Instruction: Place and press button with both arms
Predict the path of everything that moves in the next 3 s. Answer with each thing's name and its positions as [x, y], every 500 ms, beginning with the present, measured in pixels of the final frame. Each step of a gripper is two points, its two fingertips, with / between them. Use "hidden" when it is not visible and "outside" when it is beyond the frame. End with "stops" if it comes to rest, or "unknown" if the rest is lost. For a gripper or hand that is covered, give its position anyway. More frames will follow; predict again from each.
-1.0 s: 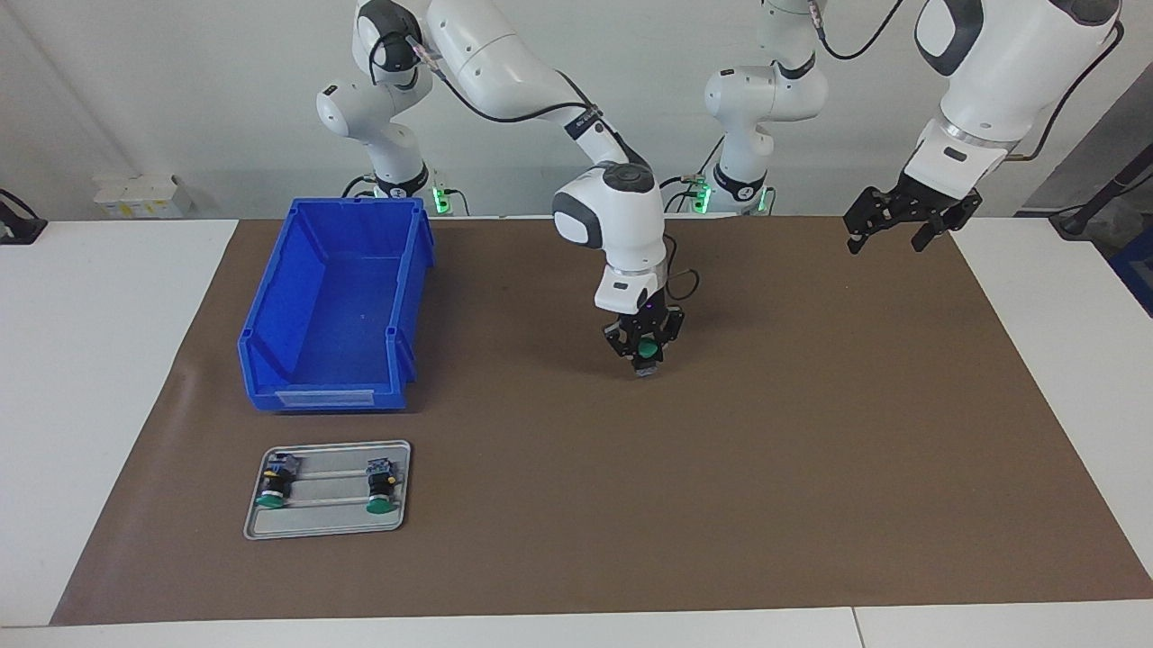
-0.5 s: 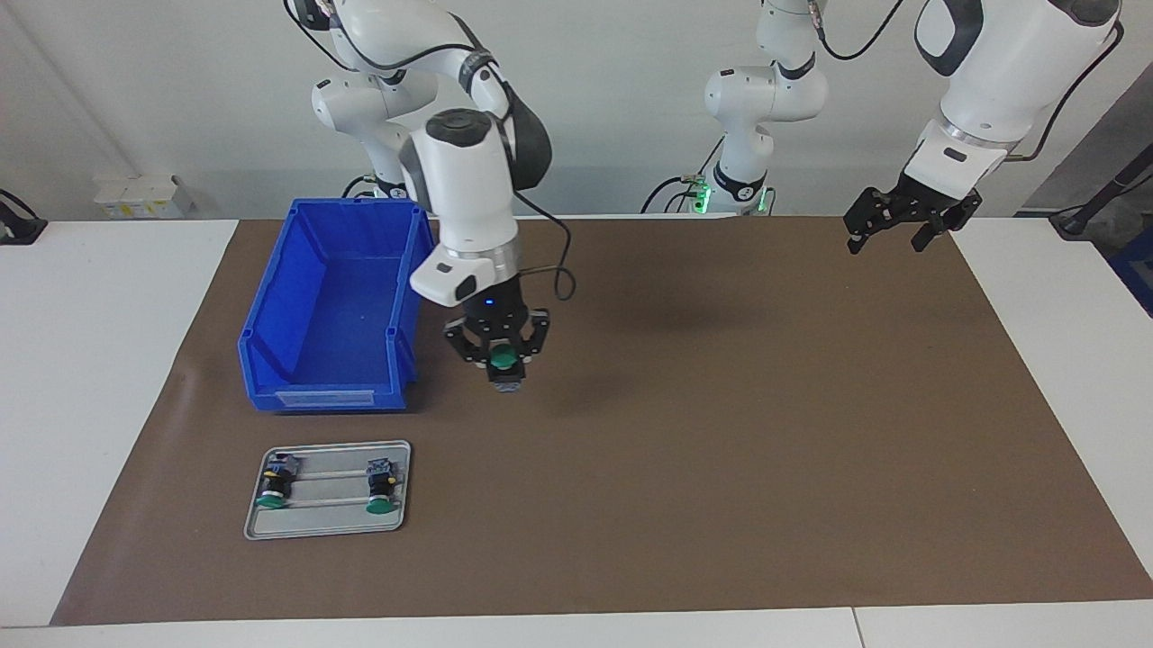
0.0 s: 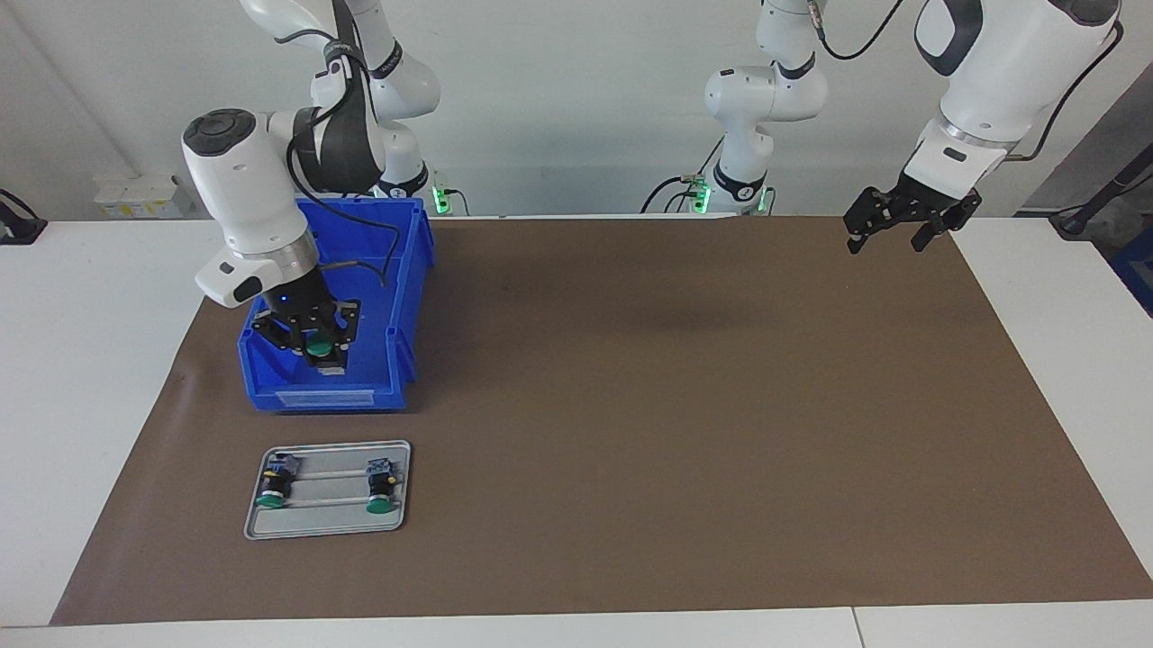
robot's right gripper: [316, 363]/[343, 359] [333, 354]/[356, 351] [334, 355]/[356, 352] [321, 354]/[362, 350] [286, 329]/[342, 328] [234, 250]/[297, 254] [229, 223]/[293, 229]

